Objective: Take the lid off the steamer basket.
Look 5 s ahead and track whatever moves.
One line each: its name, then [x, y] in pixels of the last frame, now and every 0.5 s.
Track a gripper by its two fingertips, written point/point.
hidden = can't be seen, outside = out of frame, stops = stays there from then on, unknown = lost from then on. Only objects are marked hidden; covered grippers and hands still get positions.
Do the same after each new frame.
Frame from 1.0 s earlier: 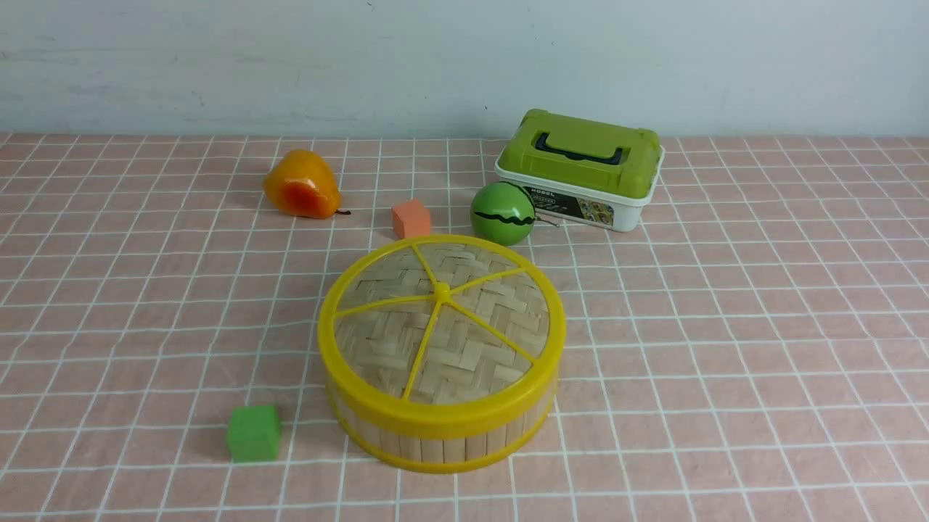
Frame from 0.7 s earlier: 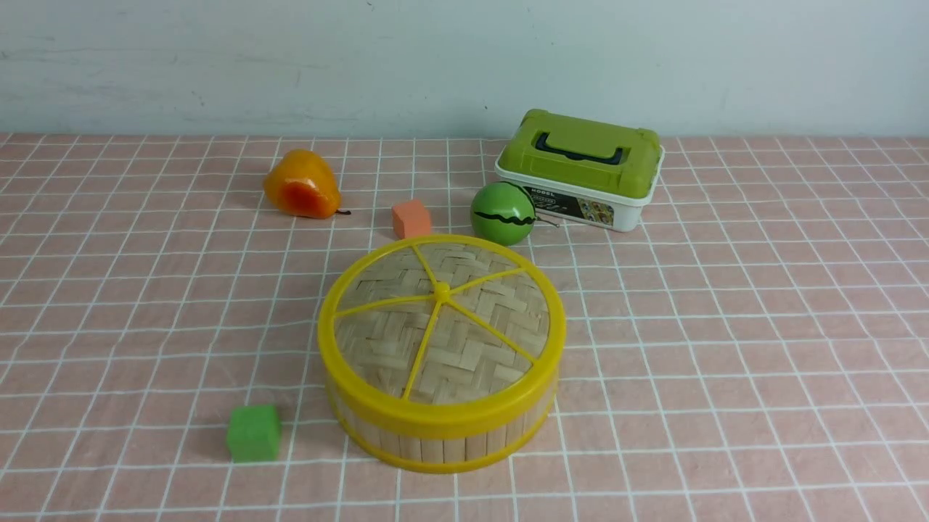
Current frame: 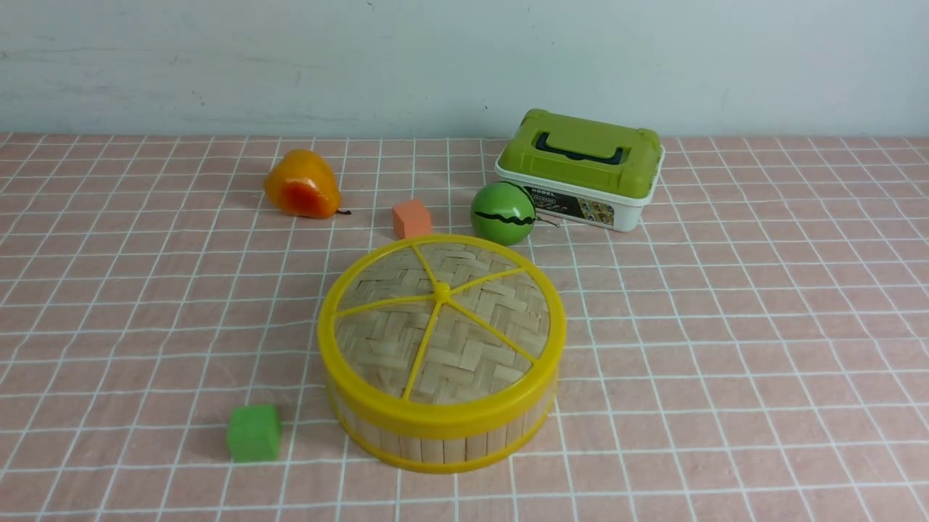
yellow-rimmed woven steamer lid: [441, 332] [441, 332] [441, 332] [441, 332] [441, 332] [441, 332] [441, 332] [441, 332] [459, 303] [488, 254] [724, 298]
robot's right gripper: outside outside outside outside [882, 409]/[882, 408] [666, 369]/[668, 366] [501, 302]/[536, 276] [431, 289]/[471, 267] [432, 298]/[451, 288] [489, 206]/[499, 201] [760, 232]/[772, 228]

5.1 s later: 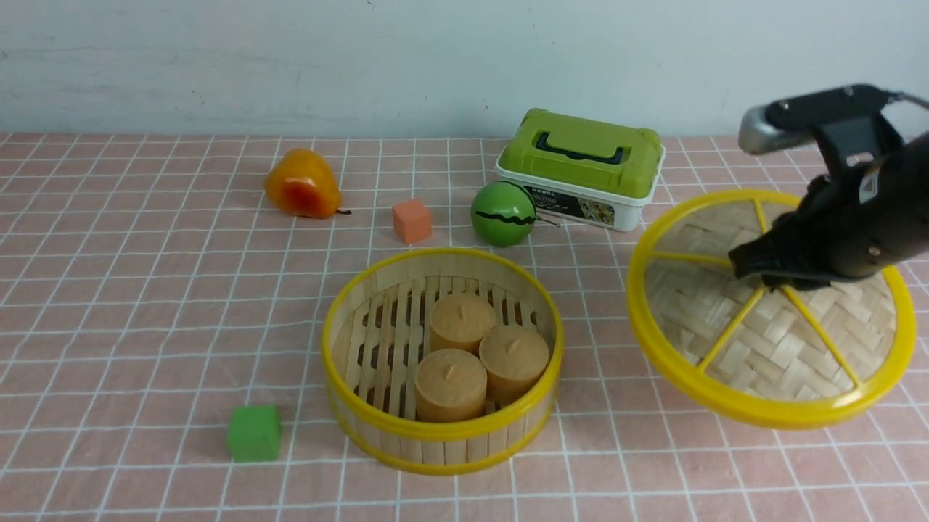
yellow-rimmed woven steamer lid: [771, 307] [723, 380] stops
robot's right gripper: [765, 266]/[777, 263] [721, 346]/[732, 345] [778, 226]/[841, 219] outside outside outside outside outside stops

